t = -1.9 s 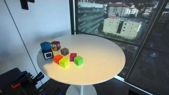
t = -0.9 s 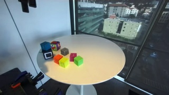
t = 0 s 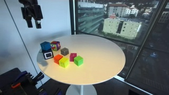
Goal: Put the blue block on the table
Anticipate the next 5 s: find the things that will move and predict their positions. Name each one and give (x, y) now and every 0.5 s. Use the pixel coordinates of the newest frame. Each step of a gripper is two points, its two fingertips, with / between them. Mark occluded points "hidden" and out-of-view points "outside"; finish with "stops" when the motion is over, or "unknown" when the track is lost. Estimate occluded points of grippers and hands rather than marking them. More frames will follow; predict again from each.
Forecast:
gripper: (38, 29)/(31, 28) (40, 35)/(32, 33) (40, 37)/(33, 34) (40, 37)/(33, 35) (41, 38)/(34, 36) (43, 39)/(36, 37) (45, 40)/(38, 38) (47, 42)/(40, 40) (48, 44)/(41, 42) (49, 45)/(42, 43) (49, 46)/(45, 45)

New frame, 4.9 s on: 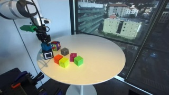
blue block: (46, 46) (49, 44) (53, 43) (57, 43) (62, 45) (65, 48) (68, 50) (67, 52) (67, 54) stops
gripper: (49, 46)/(45, 45) (51, 44)/(47, 43) (55, 43)/(52, 41) (59, 43)/(56, 42) (63, 45)/(61, 43) (67, 48)/(65, 46) (69, 50)/(67, 48) (70, 50)/(67, 48) (68, 49)/(65, 46) (62, 46)/(59, 44) (56, 42)/(52, 40)

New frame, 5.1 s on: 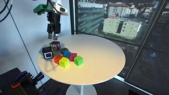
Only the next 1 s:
gripper: (55, 40)/(50, 39) (54, 33)/(47, 33) (52, 27)/(44, 27)

